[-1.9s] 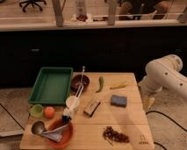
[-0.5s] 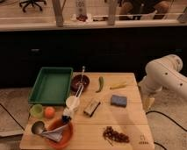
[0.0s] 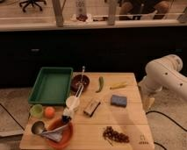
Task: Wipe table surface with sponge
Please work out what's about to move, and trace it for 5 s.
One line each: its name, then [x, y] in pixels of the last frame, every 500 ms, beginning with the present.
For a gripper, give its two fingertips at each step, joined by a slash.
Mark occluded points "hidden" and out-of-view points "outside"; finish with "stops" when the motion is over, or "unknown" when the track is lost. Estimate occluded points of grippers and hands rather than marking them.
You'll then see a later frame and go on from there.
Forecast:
robot's right gripper: [146, 109]/[140, 88] [146, 109]/[140, 88] [146, 109]/[140, 88] [146, 109]/[140, 88] [146, 109]/[140, 88] [146, 109]/[140, 88] [146, 109]/[140, 88] [141, 108]/[136, 88] [137, 108]/[131, 88] [134, 108]/[127, 89] [132, 108]/[124, 91]

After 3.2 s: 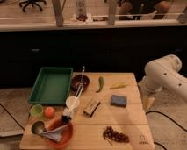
robot's right gripper: [145, 109]/[140, 87] [140, 108]/[134, 88] [136, 108]/[129, 89] [133, 108]/[126, 90] [131, 109]/[122, 92] [129, 109]/[120, 93] [129, 108]/[119, 93] [128, 109]/[119, 94] [128, 109]/[118, 94] [126, 108]/[118, 96] [124, 106]/[119, 99]

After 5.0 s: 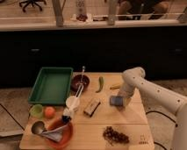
blue sponge: [117, 101] [117, 102] [117, 103] [117, 104] [117, 105] [117, 106] [117, 107] [117, 108] [117, 109] [117, 110] [120, 106]
robot's right gripper: [124, 106]/[119, 99] [120, 104]/[119, 103] [120, 105]/[119, 104] [119, 106]/[118, 105] [118, 107]/[117, 106] [118, 108]/[117, 107] [117, 109]/[116, 108] [117, 109]/[116, 108] [117, 108]/[116, 108] [118, 108]/[117, 107] [124, 102]/[123, 101]

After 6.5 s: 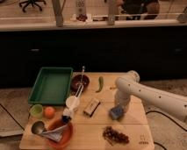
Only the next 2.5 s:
blue sponge: [117, 112] [114, 108] [111, 104] [115, 104] [119, 104] [123, 105]
robot's right gripper: [119, 109]/[118, 108] [121, 100]/[120, 99] [113, 101]/[112, 100] [113, 111]/[112, 110] [123, 111]/[122, 110] [126, 101]/[124, 100]

